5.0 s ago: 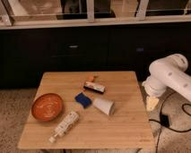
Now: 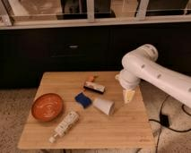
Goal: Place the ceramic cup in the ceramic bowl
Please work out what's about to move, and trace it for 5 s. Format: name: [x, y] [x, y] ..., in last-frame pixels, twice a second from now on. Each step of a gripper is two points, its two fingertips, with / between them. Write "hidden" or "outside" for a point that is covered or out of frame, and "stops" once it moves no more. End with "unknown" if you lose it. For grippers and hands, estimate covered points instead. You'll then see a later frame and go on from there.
robot's right gripper: [126, 103]/[116, 82] [121, 104]/[111, 83] [118, 104]/[109, 84] [116, 104]/[106, 84] [114, 105]/[104, 86] [113, 105]/[102, 86] [111, 104]/[100, 86] [109, 104]/[98, 86] [108, 104]/[97, 86] stops

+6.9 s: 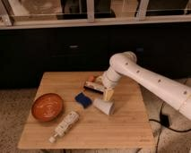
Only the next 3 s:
robot's right gripper: [104, 102]/[97, 84] [103, 100]/[97, 82] [103, 100]/[97, 82] [104, 107]/[100, 89] [105, 113]/[102, 95] [105, 117]/[104, 100] [105, 119]/[106, 103]

